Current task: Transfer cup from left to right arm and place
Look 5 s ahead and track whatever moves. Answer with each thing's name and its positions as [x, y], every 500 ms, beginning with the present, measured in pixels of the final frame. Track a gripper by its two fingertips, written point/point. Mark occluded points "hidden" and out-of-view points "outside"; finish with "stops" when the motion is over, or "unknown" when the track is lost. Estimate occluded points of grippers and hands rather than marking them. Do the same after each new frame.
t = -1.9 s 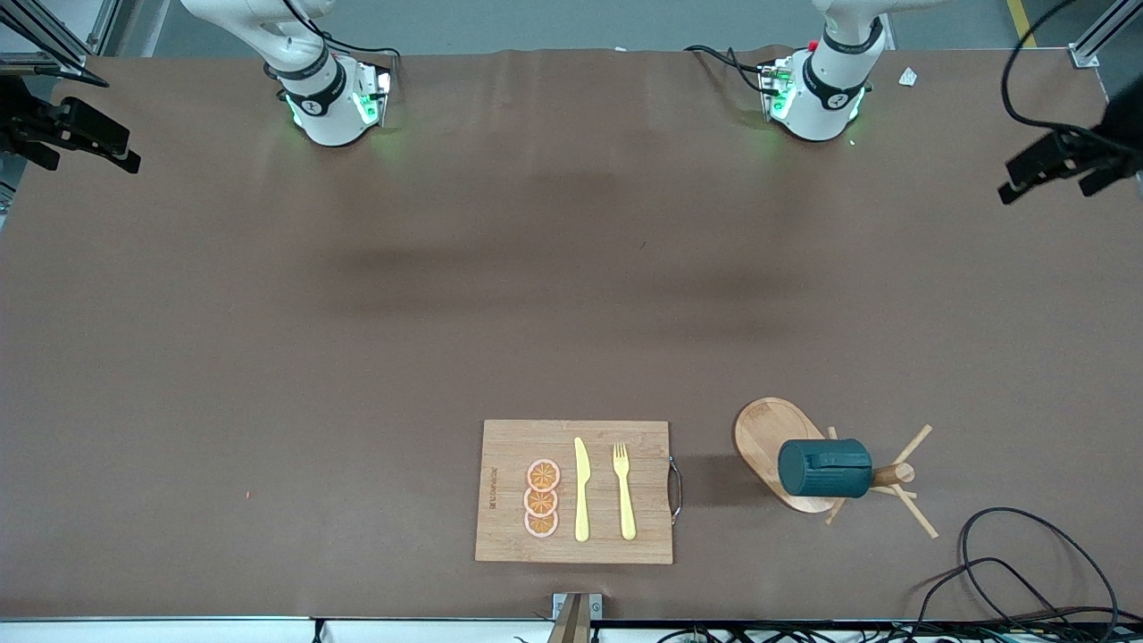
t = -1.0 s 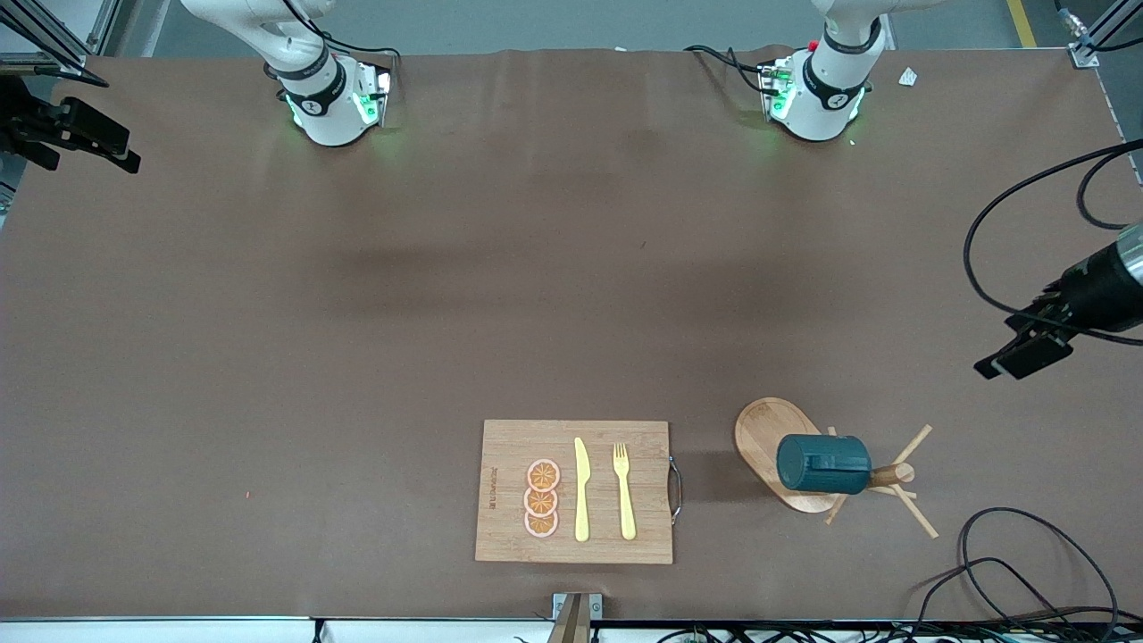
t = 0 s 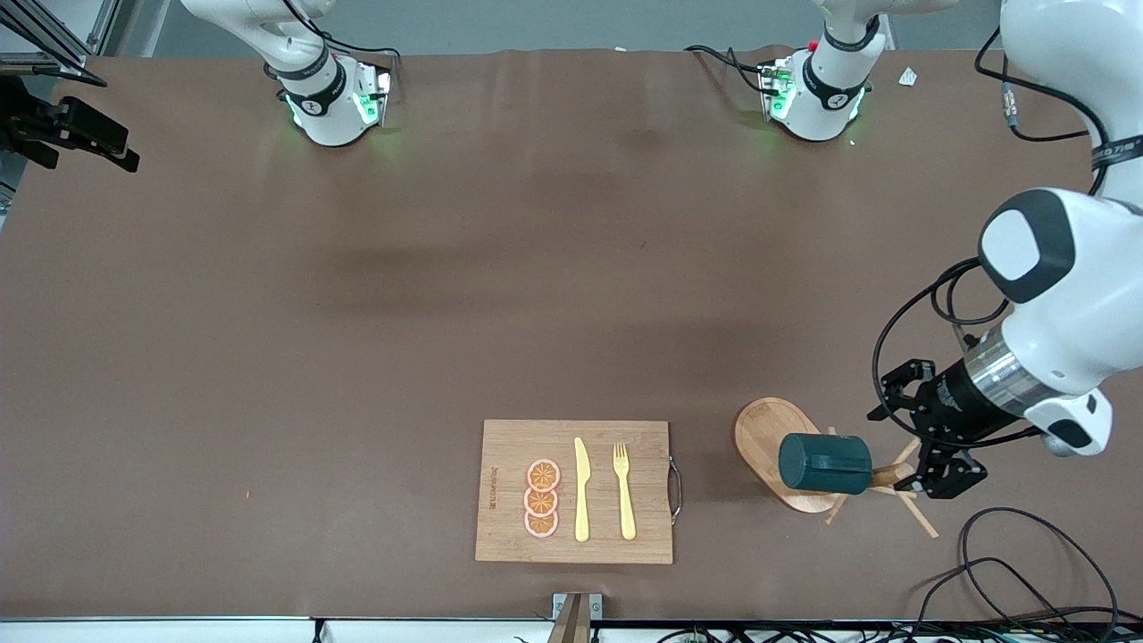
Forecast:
dark teal cup: [825, 463] [825, 465] [824, 466] [819, 467] [808, 467] [793, 464] [778, 455] [728, 433] [675, 412] [650, 412] [636, 414]
robot's left gripper: [901, 487]/[876, 422] [872, 488]/[851, 430] [864, 490]/[845, 436] [849, 484]/[836, 443] [837, 471]/[832, 456] [812, 465]/[808, 450] [800, 455]/[797, 441] [751, 432]/[750, 418] [687, 411]/[689, 398] [650, 405]/[654, 393] [637, 403]/[644, 393]

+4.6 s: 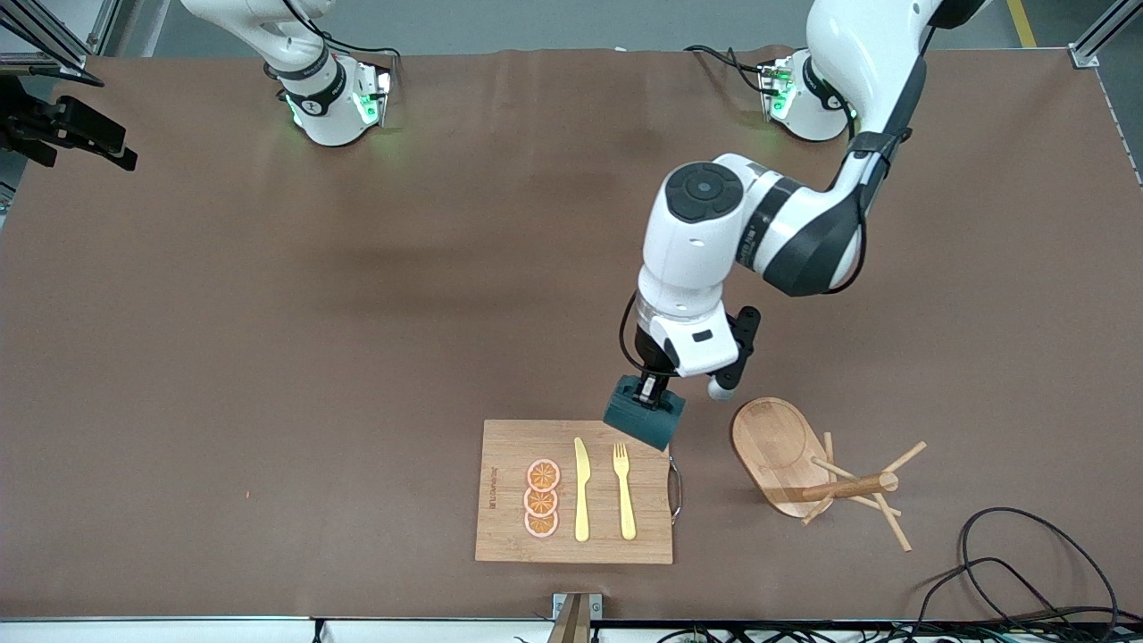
dark teal cup: [645, 413] [633, 414] [591, 389] [549, 364] [514, 339] [506, 314] [502, 295] stops
robot's left gripper: [646, 405]/[651, 394] [632, 401]/[639, 391] [603, 383]/[612, 375] [528, 336]/[540, 333] [506, 316]/[518, 315] [497, 283]/[508, 282] [501, 276]/[512, 275] [499, 267]/[533, 263] [481, 222]/[527, 209] [506, 204]/[558, 180] [628, 280]/[688, 249]
robot's right gripper: [57, 160]/[131, 163] [57, 159]/[131, 163] [56, 167]/[130, 170] [83, 229]/[150, 234] [105, 268]/[167, 276] [120, 277]/[181, 283] [144, 285]/[201, 295] [187, 311]/[241, 328] [199, 322]/[244, 350] [296, 336]/[344, 355] [426, 327]/[474, 337]

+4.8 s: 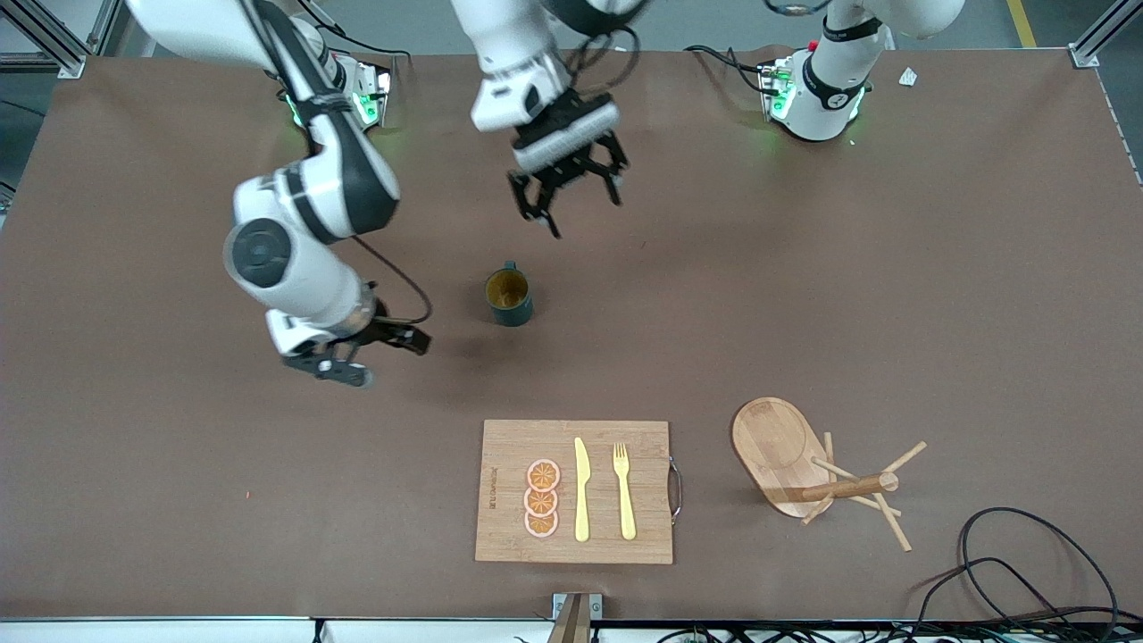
dark teal cup: [509, 296] [509, 297] [510, 297] [511, 298] [511, 298] [506, 299] [489, 303] [420, 307] [342, 314] [274, 321] [250, 321]
robot's left gripper: [561, 237]/[617, 207] [692, 306]/[757, 276] [885, 314]/[965, 291] [1021, 316]/[1112, 300] [1063, 263]/outside [1039, 239]/[1129, 229] [1003, 226]/[1085, 220] [994, 227]/[1076, 222] [998, 232]/[1080, 227] [1004, 227]/[1087, 222] [1009, 224]/[1092, 219]
robot's right gripper: [374, 335]/[422, 349] [450, 316]/[497, 323] [451, 294]/[499, 299] [447, 283]/[495, 288] [454, 283]/[497, 287] [465, 291]/[497, 295] [467, 299]/[470, 299] [411, 305]/[413, 305] [319, 326]/[321, 325] [247, 341]/[248, 339] [231, 337]/[232, 335]

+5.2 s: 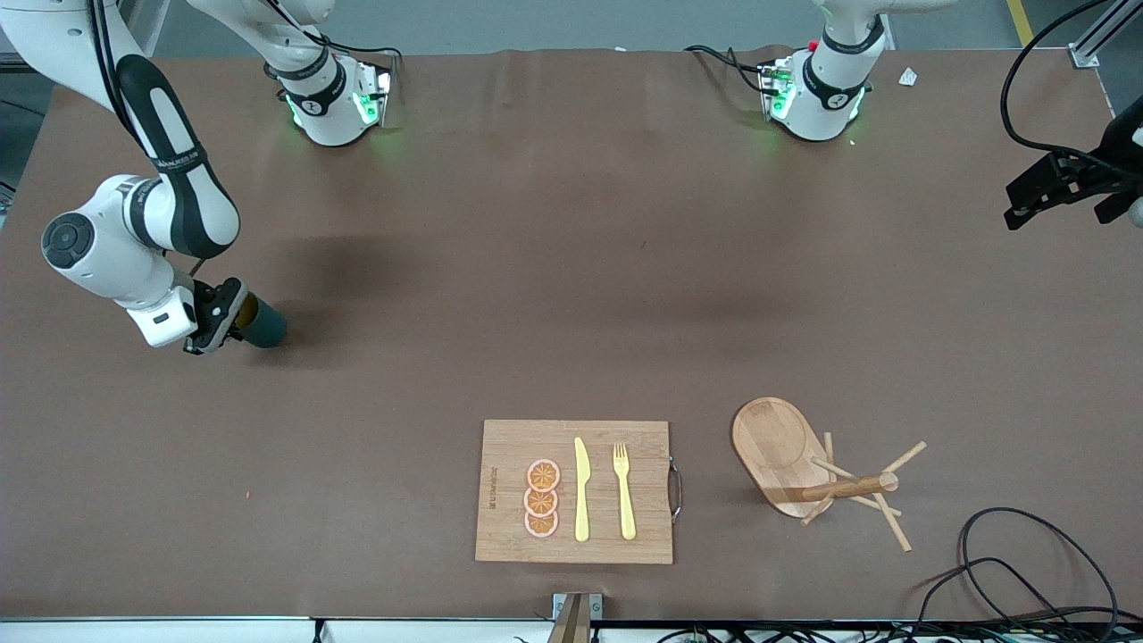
robot's left gripper: [1011, 224]/[1095, 218] [1011, 223]/[1095, 217] [1013, 223]/[1097, 217] [1021, 221]/[1106, 215] [1022, 221]/[1107, 214] [1015, 222]/[1100, 216] [1005, 221]/[1090, 216] [986, 215]/[1069, 214] [967, 204]/[1049, 205] [974, 198]/[1057, 198] [974, 198]/[1057, 198]
robot's right gripper: [236, 337]/[237, 335] [240, 340]/[242, 337] [237, 351]/[249, 327] [216, 345]/[245, 303] [177, 328]/[226, 305] [128, 306]/[183, 312] [89, 271]/[147, 284] [48, 237]/[112, 248] [20, 236]/[87, 244] [19, 237]/[87, 245] [31, 227]/[99, 234]

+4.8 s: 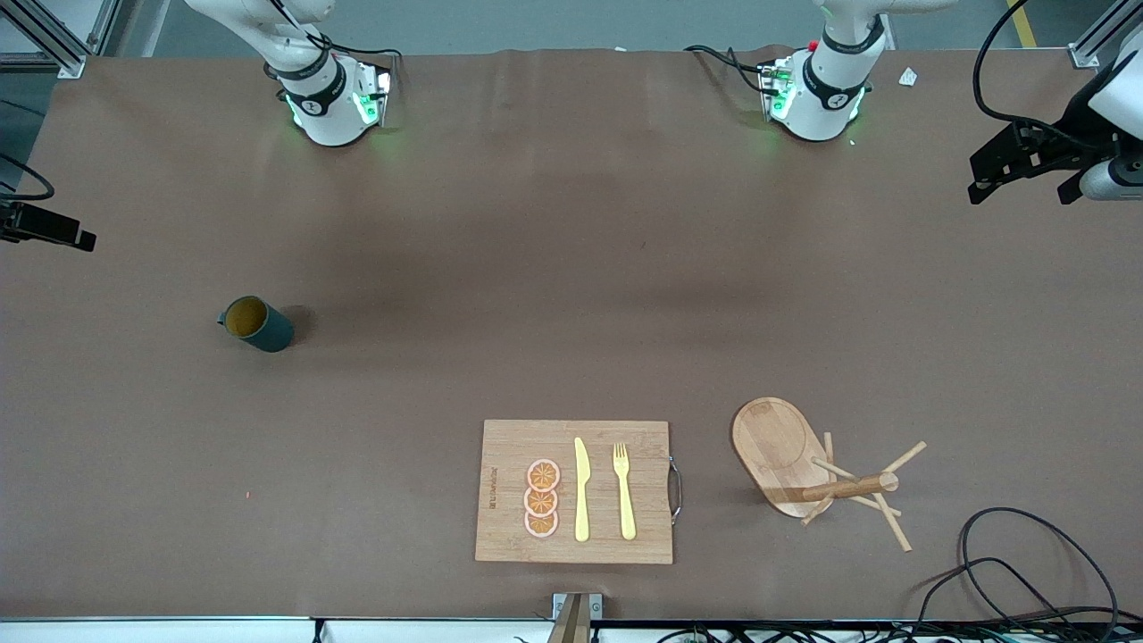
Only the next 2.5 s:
robot's right gripper: [22, 235]/[90, 243] [27, 214]/[95, 222] [35, 201]/[105, 211] [54, 208]/[123, 216] [53, 195]/[123, 202] [57, 193]/[128, 199]

